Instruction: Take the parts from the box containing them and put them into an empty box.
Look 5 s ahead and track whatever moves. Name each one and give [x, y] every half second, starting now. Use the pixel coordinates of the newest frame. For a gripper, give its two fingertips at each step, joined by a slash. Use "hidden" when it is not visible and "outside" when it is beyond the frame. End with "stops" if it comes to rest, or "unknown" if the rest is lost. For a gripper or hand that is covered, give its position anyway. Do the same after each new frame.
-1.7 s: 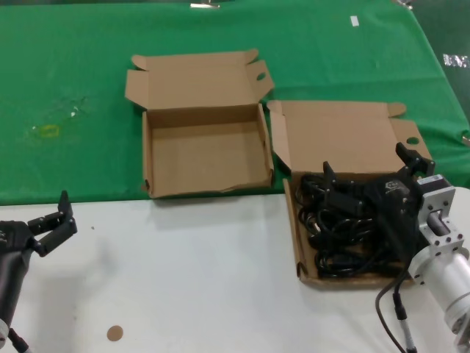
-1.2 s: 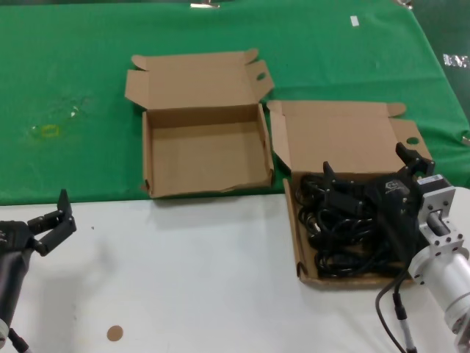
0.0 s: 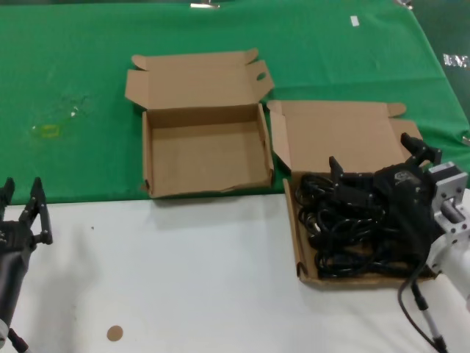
bundled black power cord: [358, 224] [358, 224] [358, 224] [358, 224] [358, 224] [358, 224] [358, 224] [359, 221] [361, 216] [355, 203] [315, 166]
robot's left gripper: [13, 185]/[42, 183] [22, 183]/[34, 182] stops
robot's right gripper: [335, 162]/[404, 139] [344, 165]/[403, 120] [367, 187]/[406, 121] [395, 237]/[401, 160] [393, 261]/[383, 186] [381, 251]/[371, 180] [378, 246]/[368, 185] [371, 232]/[366, 198] [373, 225]/[370, 208] [375, 209]/[374, 199] [353, 169]/[352, 159]

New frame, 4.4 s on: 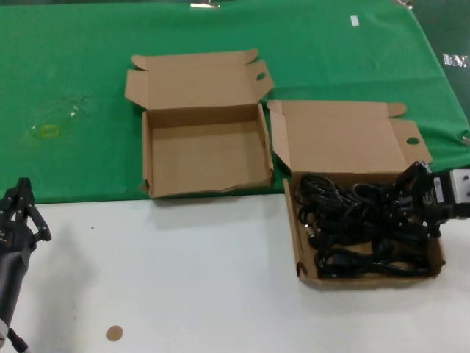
bundled black power cord: [363, 210] [323, 174] [282, 137] [234, 119] [205, 121] [199, 132] [197, 148] stops
robot's left gripper: [25, 183]/[31, 182] [25, 183]/[31, 182] [25, 183]/[31, 182] [25, 183]/[31, 182] [25, 183]/[31, 182] [25, 183]/[31, 182] [25, 183]/[31, 182] [25, 183]/[31, 182] [25, 183]/[32, 182] [17, 184]/[39, 183] [3, 188]/[51, 185]
robot's right gripper: [376, 213]/[374, 203] [360, 177]/[359, 167] [304, 143]/[303, 132] [239, 127]/[239, 117] [211, 132]/[210, 122] [210, 131]/[209, 121] [213, 131]/[211, 111] [216, 137]/[213, 97] [216, 146]/[215, 87] [206, 156]/[222, 87] [213, 156]/[248, 94]

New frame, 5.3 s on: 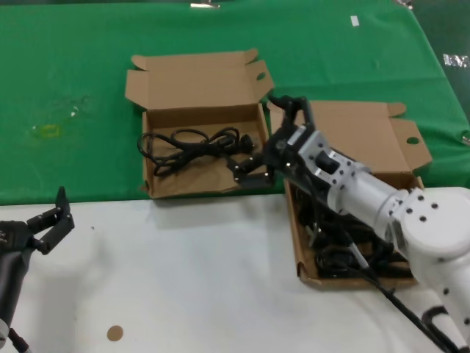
robot's right gripper: [227, 155]/[273, 100] [265, 157]/[324, 118] [318, 164]/[386, 143] [329, 167]/[399, 148] stops

